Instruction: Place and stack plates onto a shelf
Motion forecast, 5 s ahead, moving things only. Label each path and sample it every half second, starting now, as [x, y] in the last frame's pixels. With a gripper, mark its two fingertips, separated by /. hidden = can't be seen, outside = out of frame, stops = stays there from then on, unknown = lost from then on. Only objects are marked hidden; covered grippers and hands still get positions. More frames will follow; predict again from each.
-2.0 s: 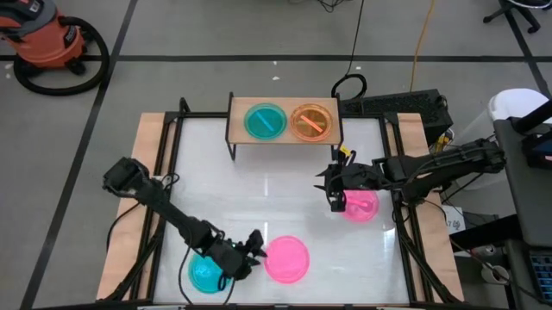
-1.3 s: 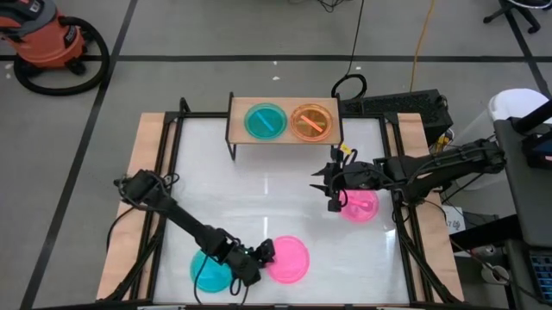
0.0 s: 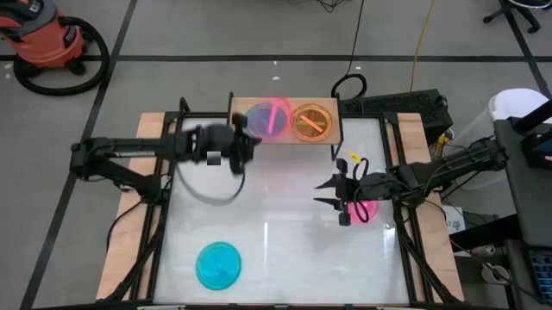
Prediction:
pink translucent plate: [358, 202] [358, 202] [358, 202] [358, 202] [357, 202] [356, 199] [346, 199] [323, 190] [289, 134] [268, 116] [268, 119]
robot's left gripper: [261, 141]/[261, 141] [259, 133]/[259, 136] [256, 132]/[256, 142] [252, 127]/[255, 140] [254, 149]/[256, 163] [255, 178]/[256, 192] [255, 180]/[255, 194] [251, 175]/[252, 189] [242, 177]/[243, 191] stops
robot's right gripper: [315, 196]/[314, 187] [315, 196]/[315, 187] [321, 201]/[321, 193] [340, 220]/[341, 213] [346, 219]/[347, 212] [348, 216]/[349, 211] [345, 214]/[345, 214] [326, 207]/[326, 207] [289, 151]/[289, 151] [264, 128]/[264, 128] [263, 133]/[264, 129]

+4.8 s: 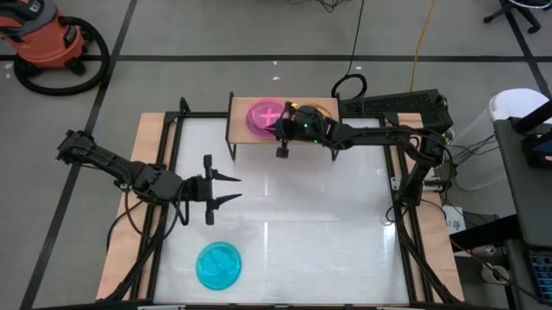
teal translucent plate: [218, 265] [218, 265] [218, 265] [218, 265] [218, 265] [216, 261] [225, 253] [227, 251] [220, 258] [216, 262] [219, 257]
robot's left gripper: [241, 181]/[242, 194] [242, 189]/[242, 202] [242, 222]/[239, 234] [235, 233]/[232, 243] [229, 235]/[226, 245] [228, 238]/[227, 243] [230, 234]/[230, 235] [231, 229]/[231, 229] [220, 234]/[219, 238] stops
robot's right gripper: [265, 129]/[265, 128] [275, 142]/[276, 134] [306, 187]/[305, 178] [322, 215]/[321, 207] [339, 208]/[338, 199] stops

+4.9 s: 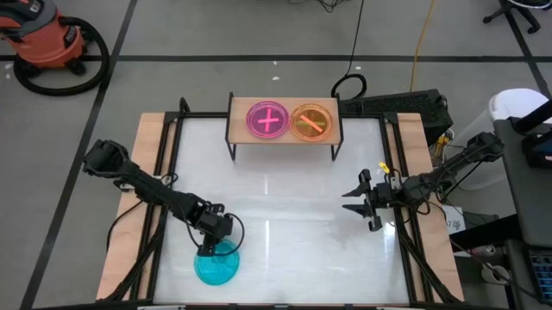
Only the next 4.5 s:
teal translucent plate: [216, 262] [232, 238] [247, 213] [266, 149] [268, 117] [267, 114] [267, 119] stops
robot's left gripper: [222, 236]/[221, 242] [222, 237]/[222, 238] [234, 220]/[234, 220] [261, 135]/[261, 135] [247, 97]/[247, 97] [247, 98]/[253, 103] [229, 98]/[233, 105] [211, 142]/[211, 142] [210, 170]/[210, 170] [216, 177]/[216, 177]
robot's right gripper: [343, 206]/[341, 197] [343, 206]/[341, 197] [342, 206]/[341, 197] [342, 206]/[341, 197] [342, 205]/[341, 196] [341, 205]/[340, 196] [343, 198]/[342, 190] [349, 191]/[349, 188] [347, 197]/[347, 197] [345, 199]/[345, 199]

